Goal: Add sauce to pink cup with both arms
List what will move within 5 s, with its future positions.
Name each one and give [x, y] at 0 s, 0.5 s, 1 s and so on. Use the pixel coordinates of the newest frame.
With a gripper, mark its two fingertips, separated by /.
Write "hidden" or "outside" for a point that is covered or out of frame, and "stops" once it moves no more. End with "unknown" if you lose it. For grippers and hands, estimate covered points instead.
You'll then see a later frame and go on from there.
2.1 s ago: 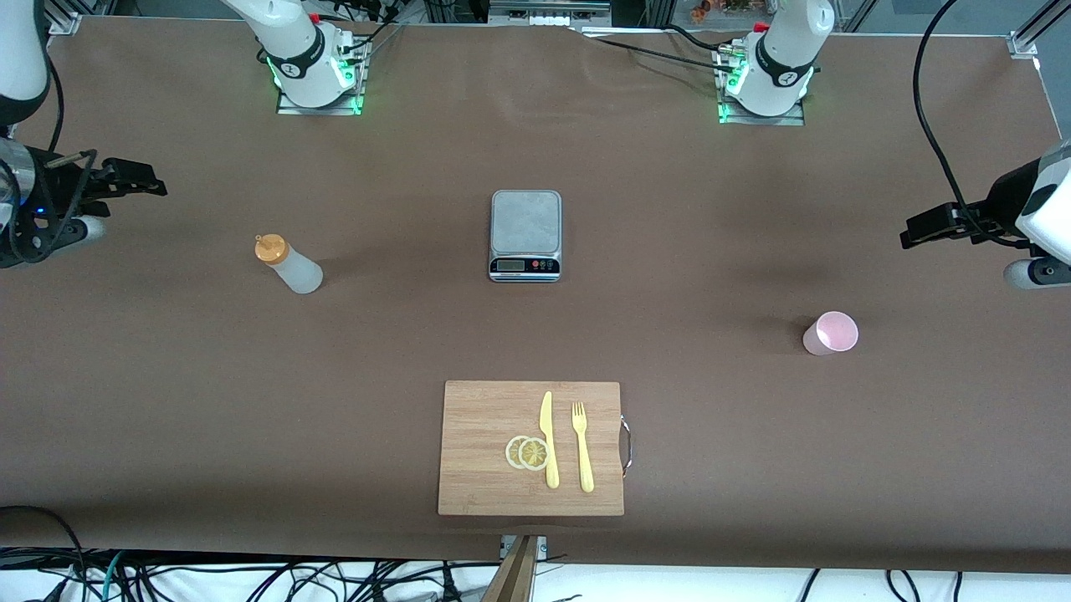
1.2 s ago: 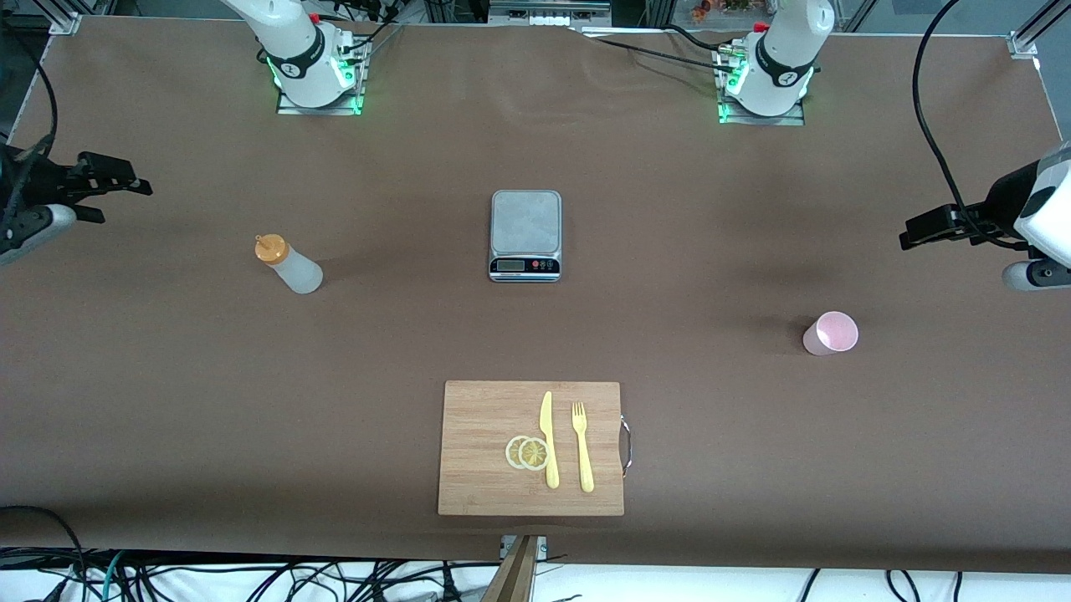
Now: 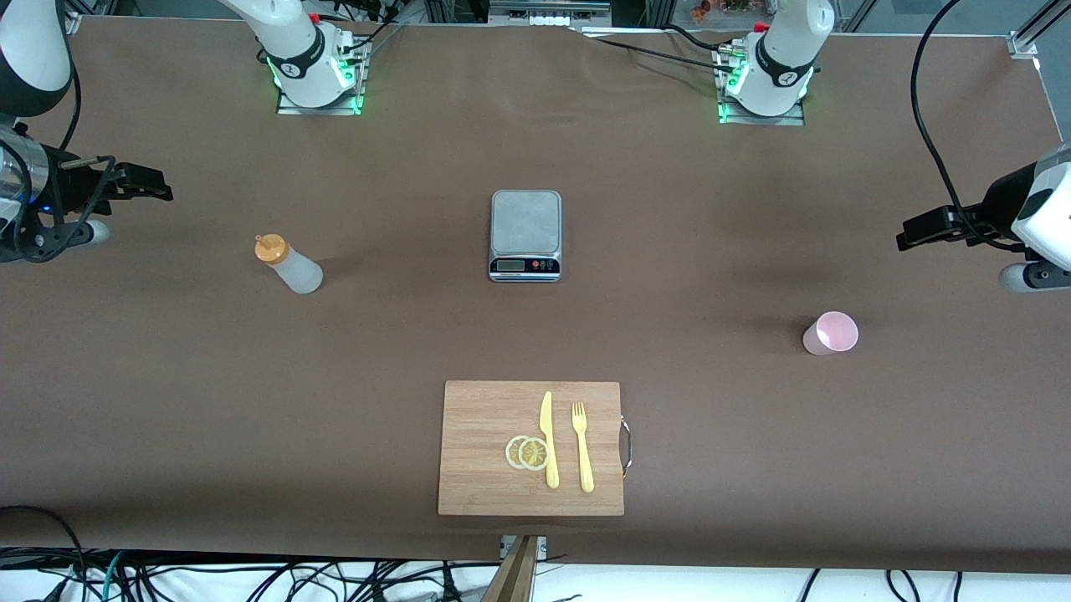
pink cup: [830, 333] [830, 333] [830, 333] [830, 333] [830, 333] [830, 333] [830, 333] [830, 333] [830, 333] [830, 336] [785, 332]
robot's left gripper: [902, 243]/[964, 238] [901, 243]/[964, 238] [903, 244]/[966, 239] [905, 246]/[967, 241] [902, 266]/[959, 264] [873, 316]/[924, 315] [852, 338]/[899, 338] [847, 343]/[892, 343] [839, 336]/[874, 339] [851, 338]/[854, 338] [821, 338]/[822, 338]
robot's right gripper: [111, 208]/[167, 195] [103, 213]/[161, 200] [100, 215]/[159, 202] [97, 216]/[156, 203] [100, 217]/[159, 207] [93, 221]/[153, 217] [85, 212]/[147, 209] [85, 212]/[146, 211] [92, 213]/[152, 211] stops

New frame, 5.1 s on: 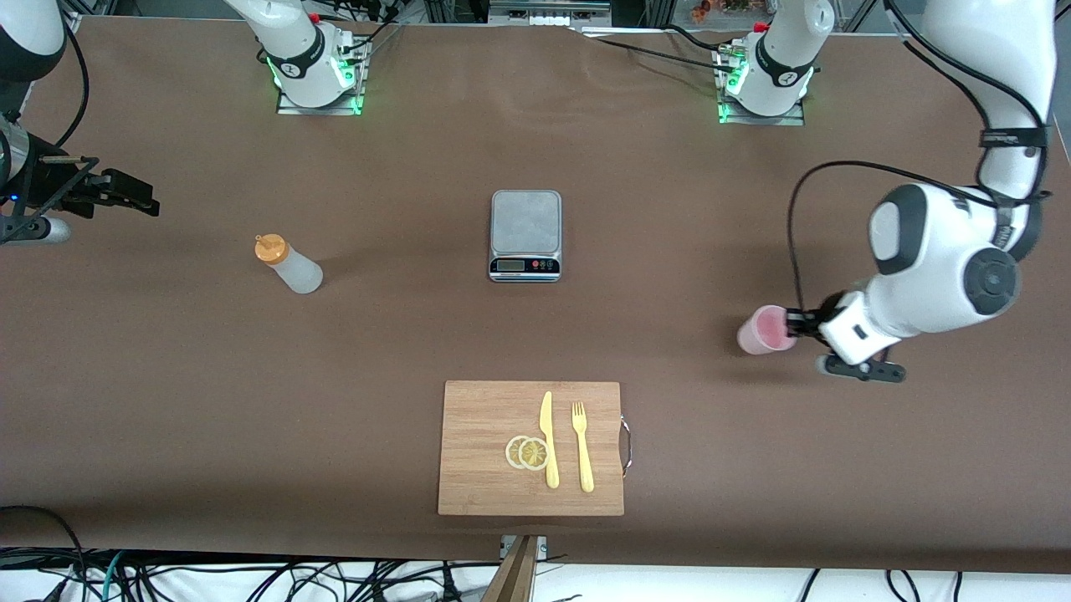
pink cup: [766, 329] [656, 279] [560, 233] [526, 208] stops
robot's left gripper: [788, 331]/[789, 331] [660, 277]/[661, 277] [576, 224]/[577, 224] [541, 198]/[542, 198] [540, 199]/[541, 198] [534, 207]/[550, 204] [567, 215]/[620, 209] [688, 240]/[747, 239] [839, 238]/[901, 236] [878, 236]/[940, 237] [883, 238]/[945, 240]
robot's right gripper: [93, 212]/[154, 210] [94, 212]/[154, 210] [94, 211]/[154, 210] [94, 211]/[154, 210] [93, 211]/[153, 210] [93, 211]/[153, 210] [96, 214]/[156, 213] [93, 218]/[150, 213] [99, 216]/[149, 202] [124, 225]/[155, 194] [167, 253]/[182, 214]

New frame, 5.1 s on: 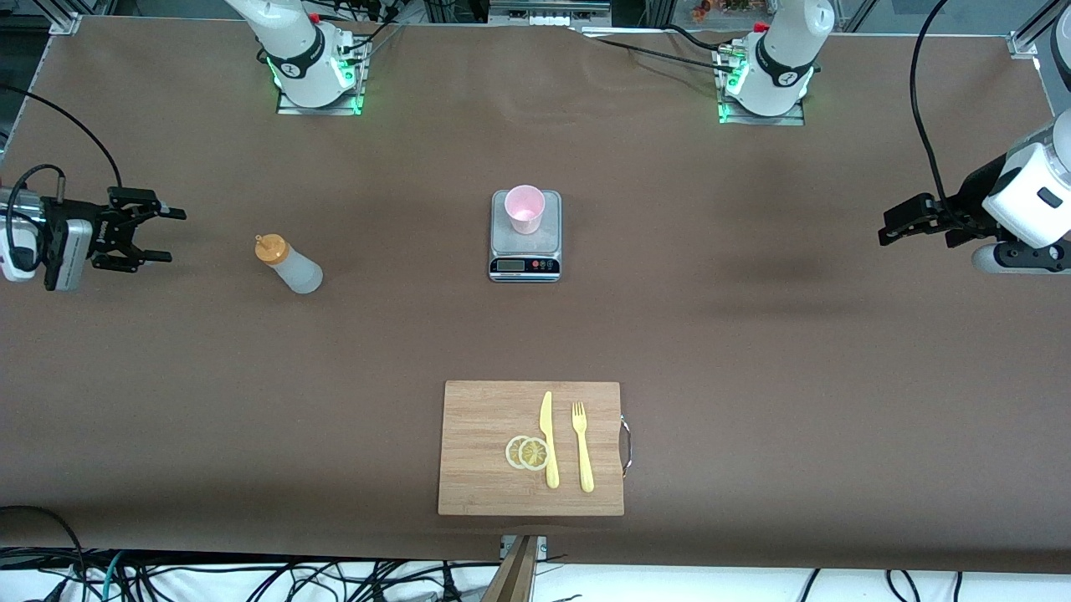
orange-capped sauce bottle: [289, 264] [289, 264] [289, 264] [289, 264] [290, 264] [297, 265] [326, 264] [364, 243] [406, 218] [430, 204] [441, 196]
robot's right gripper: [173, 256]/[186, 217] [214, 277]/[219, 233] [237, 286]/[238, 241] [270, 280]/[265, 237] [298, 285]/[290, 245] [304, 272]/[299, 250] [342, 277]/[335, 254] [368, 258]/[362, 233] [410, 233]/[408, 208] [432, 221]/[432, 202] [452, 207]/[453, 191]

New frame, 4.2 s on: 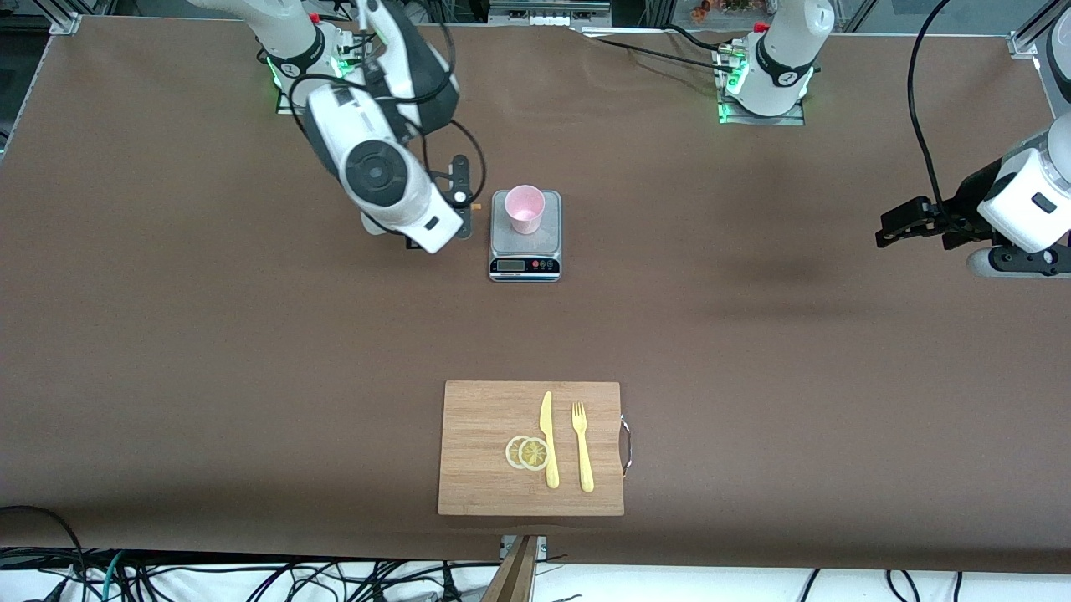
orange-capped sauce bottle: [423, 209] [434, 201] [445, 193] [454, 186] [456, 182] [461, 187] [458, 192] [442, 196] [418, 203] [368, 216] [321, 223]
robot's right gripper: [421, 225]/[420, 201] [439, 217]/[440, 199] [452, 206]/[454, 191] [458, 194]/[461, 180] [459, 193]/[462, 179] [458, 196]/[461, 182] [465, 211]/[468, 197] [454, 199]/[459, 185] [426, 213]/[430, 196] [373, 229]/[375, 211] [324, 235]/[324, 217]

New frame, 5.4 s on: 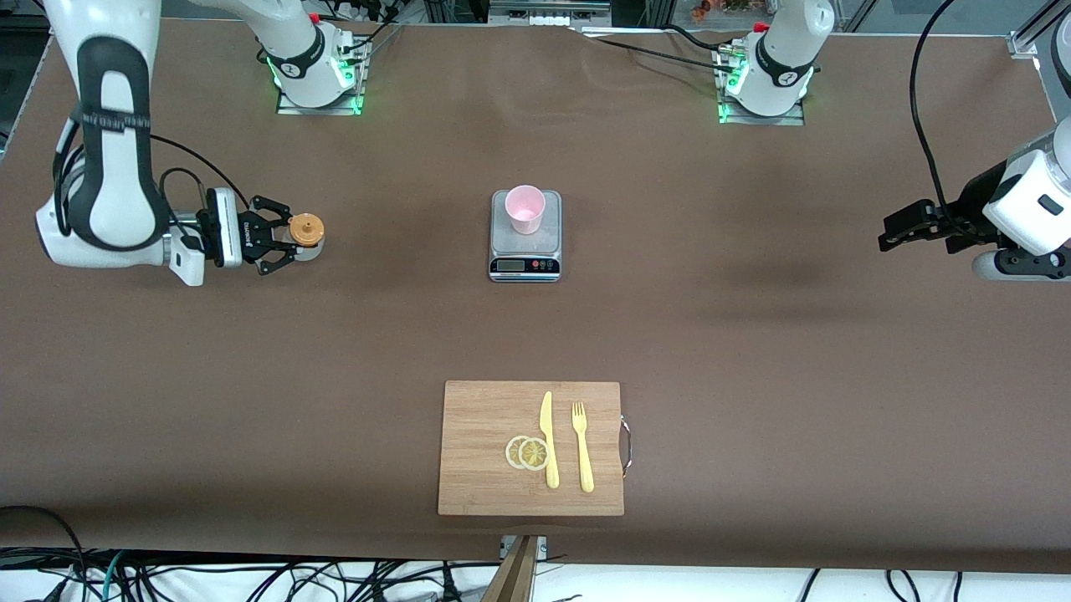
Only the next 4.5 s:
orange-capped sauce bottle: [306, 237] [300, 252] [293, 261] [277, 258] stops
robot's right gripper: [316, 243]/[314, 226] [310, 255]/[307, 240] [305, 265]/[298, 242] [266, 266]/[253, 231] [218, 275]/[207, 235] [179, 277]/[178, 235] [127, 280]/[150, 235] [106, 245]/[160, 219] [117, 201]/[177, 198] [91, 195]/[153, 200]

